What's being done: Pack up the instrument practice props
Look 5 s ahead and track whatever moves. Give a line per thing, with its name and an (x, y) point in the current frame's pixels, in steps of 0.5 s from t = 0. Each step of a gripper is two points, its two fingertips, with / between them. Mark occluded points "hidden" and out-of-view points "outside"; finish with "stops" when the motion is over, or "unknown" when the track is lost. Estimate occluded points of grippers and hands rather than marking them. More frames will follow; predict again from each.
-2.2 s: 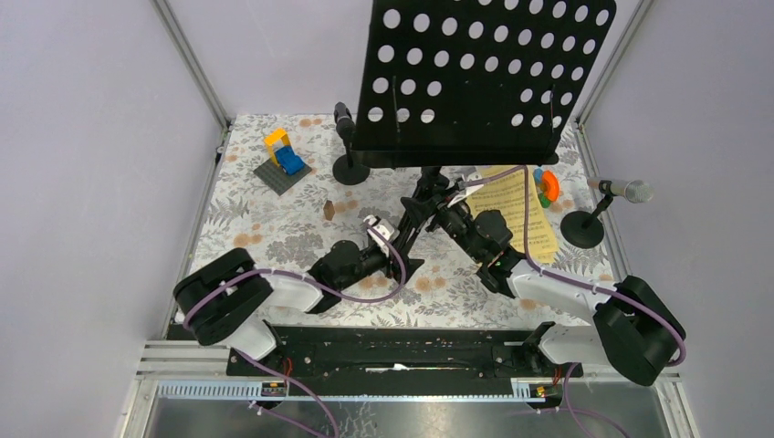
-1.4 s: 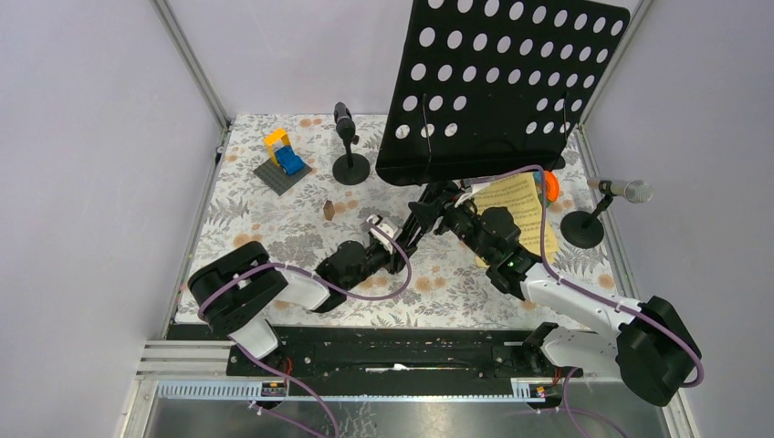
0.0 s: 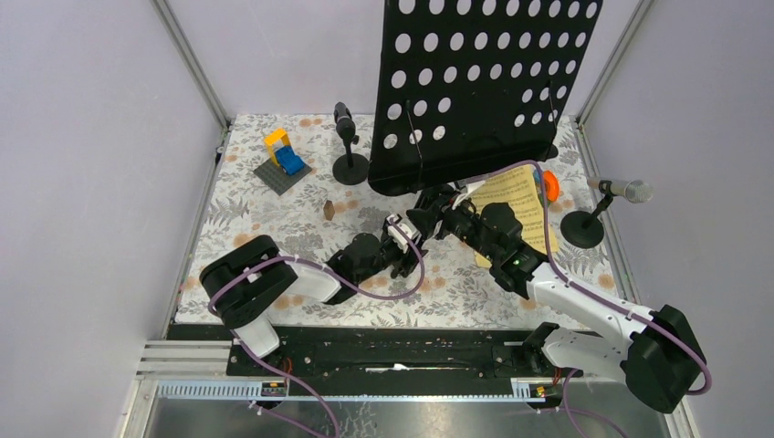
black perforated music stand: (474, 97) (450, 92) (438, 106) (440, 150) (441, 151) (442, 159) (440, 168) (432, 176) (424, 185) stops
robot's left gripper: (411, 231)/(427, 248) (406, 248)/(417, 260) (394, 264)/(406, 272) (394, 270)/(406, 276) (394, 263)/(406, 268) (379, 265)/(403, 276) (353, 245)/(381, 254) (331, 246)/(363, 248) (312, 254)/(345, 250) (304, 238)/(338, 230) (289, 235)/(322, 227)
robot's right gripper: (406, 211)/(420, 202) (396, 209)/(411, 202) (392, 204)/(407, 203) (400, 211)/(417, 215) (399, 207)/(417, 211) (401, 210)/(419, 213) (413, 227)/(431, 228) (415, 223)/(438, 220) (430, 219)/(462, 217) (457, 229)/(492, 230) (471, 243)/(508, 243)

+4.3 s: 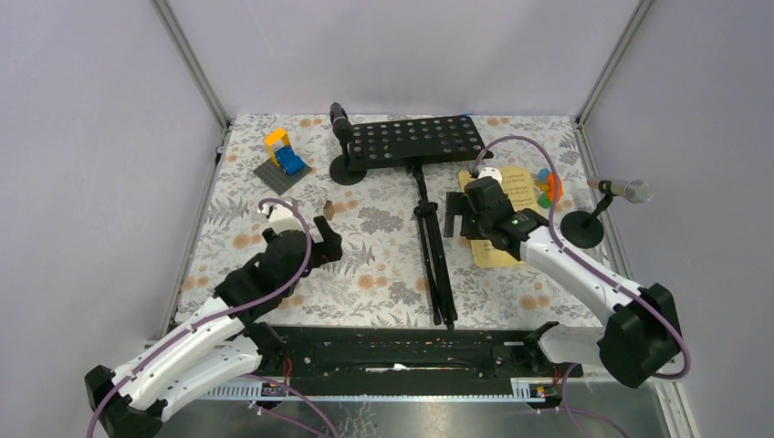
silver microphone: (624, 190) (624, 190) (624, 190) (624, 190) (622, 189) (622, 188) (621, 183) (615, 169) (592, 170) (493, 160) (400, 197)
black round-base microphone stand: (587, 221) (587, 221) (587, 221) (587, 221) (587, 221) (587, 221) (586, 218) (587, 213) (563, 216) (464, 211) (392, 243)
robot's left gripper: (305, 243)/(338, 236) (294, 239)/(328, 232) (291, 234)/(326, 228) (286, 233)/(323, 233) (292, 237)/(329, 240) (297, 237)/(333, 243) (297, 238)/(333, 244) (298, 238)/(334, 245) (298, 238)/(334, 245) (294, 236)/(330, 243) (281, 234)/(318, 238)
robot's right gripper: (447, 226)/(481, 227) (474, 242)/(510, 242) (480, 235)/(518, 237) (526, 215)/(558, 230) (570, 222)/(595, 245) (578, 201)/(603, 221) (591, 193)/(610, 206) (601, 193)/(607, 197) (621, 184)/(629, 191) (481, 168)/(491, 169) (374, 228)/(382, 223)

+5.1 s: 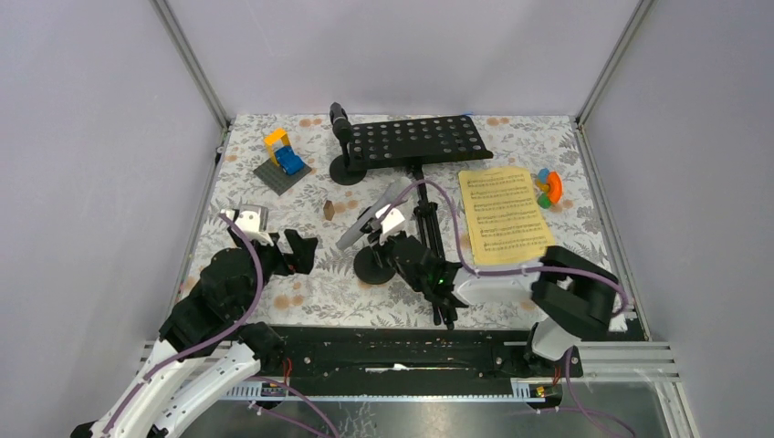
silver microphone: (374, 214) (361, 232) (366, 228) (366, 230) (365, 230) (365, 230) (367, 230) (369, 229) (373, 226) (374, 226) (377, 220)
robot's left gripper: (280, 234)/(316, 238) (287, 234)/(323, 240) (313, 215)/(345, 233) (311, 212)/(343, 226) (305, 235)/(328, 233) (312, 245)/(334, 244) stops
robot's right gripper: (369, 236)/(377, 231) (347, 256)/(373, 232) (368, 266)/(394, 246) (369, 239)/(394, 236) (363, 209)/(385, 214) (368, 199)/(382, 203) (361, 205)/(375, 210) (359, 217)/(376, 222) (365, 223)/(384, 226) (366, 215)/(382, 219) (370, 212)/(380, 215)

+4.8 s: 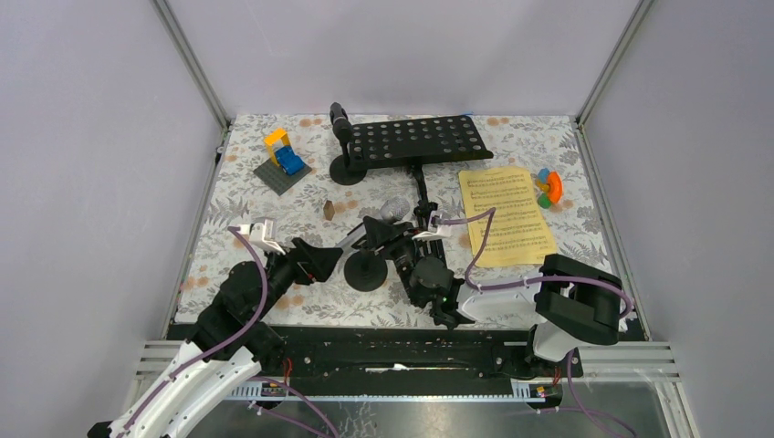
silver microphone: (374, 226) (385, 207) (395, 195) (395, 198) (398, 207) (398, 214) (421, 217) (484, 204) (488, 189) (465, 225) (457, 241)
black round-base microphone stand: (364, 265) (381, 244) (391, 234) (387, 238) (390, 248) (391, 254) (378, 261) (347, 260) (347, 265) (347, 271) (349, 275)
robot's left gripper: (318, 248)/(341, 248) (323, 232)/(347, 233) (357, 251)/(382, 261) (369, 230)/(399, 242) (380, 210)/(404, 216) (395, 212)/(404, 215) (380, 230)/(387, 232) (336, 230)/(344, 229) (347, 233)/(355, 235) (347, 240)/(355, 243) (350, 243)/(358, 246)
robot's right gripper: (367, 215)/(377, 217) (388, 196)/(398, 202) (402, 180)/(413, 188) (399, 184)/(410, 192) (405, 192)/(413, 201) (405, 198)/(413, 206) (416, 208)/(424, 214) (489, 193)/(498, 201) (470, 175)/(486, 175) (450, 215)/(462, 212) (448, 230)/(460, 228)

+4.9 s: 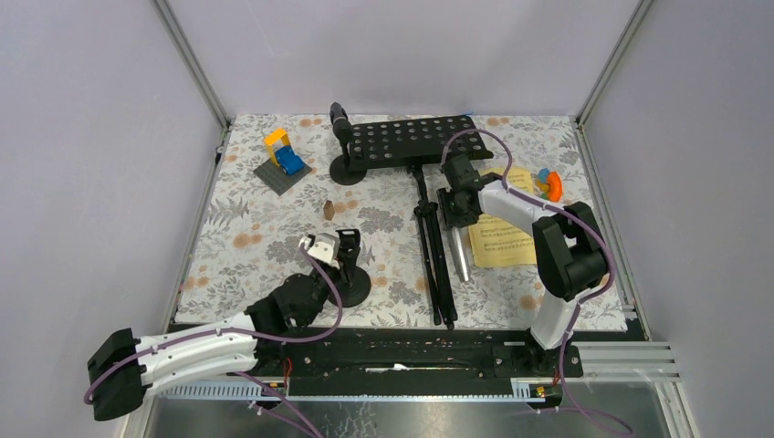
black round-base microphone stand: (350, 275) (348, 275) (335, 262) (308, 235) (285, 210) (286, 203) stops
robot's left gripper: (350, 243)/(358, 246) (348, 242)/(356, 244) (331, 232)/(339, 233) (273, 204)/(281, 202) (265, 176)/(281, 171) (247, 183)/(279, 167) (296, 177)/(329, 168) (317, 160)/(344, 158) (324, 141)/(350, 142) (328, 140)/(353, 140) (332, 138)/(355, 138)
robot's right gripper: (447, 228)/(459, 225) (442, 228)/(464, 226) (447, 200)/(474, 198) (448, 212)/(474, 210) (448, 218)/(474, 215) (450, 217)/(477, 214) (453, 226)/(480, 223) stops

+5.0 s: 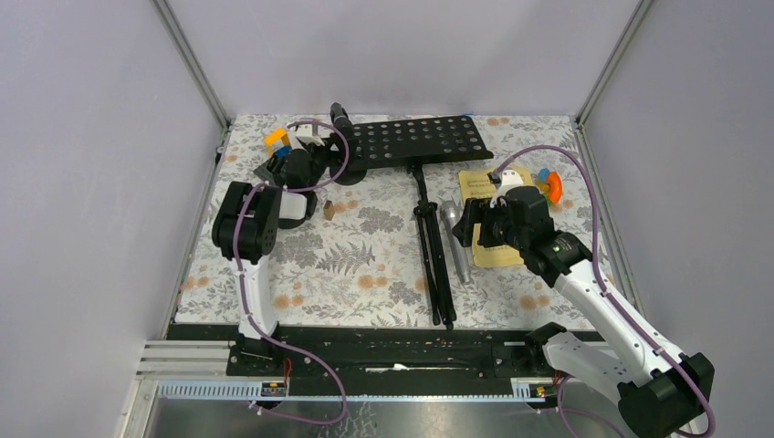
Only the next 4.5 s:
black microphone with stand: (346, 149) (346, 149) (344, 156) (346, 172) (359, 183) (377, 191) (368, 227) (360, 247) stops
robot's left gripper: (333, 137)/(355, 138) (339, 127)/(353, 129) (339, 135)/(345, 136) (340, 151)/(347, 153) (347, 144)/(355, 147) (385, 161)/(393, 165) (365, 221)/(373, 224) (344, 225)/(372, 236) (336, 214)/(360, 230) (360, 222)/(370, 241)

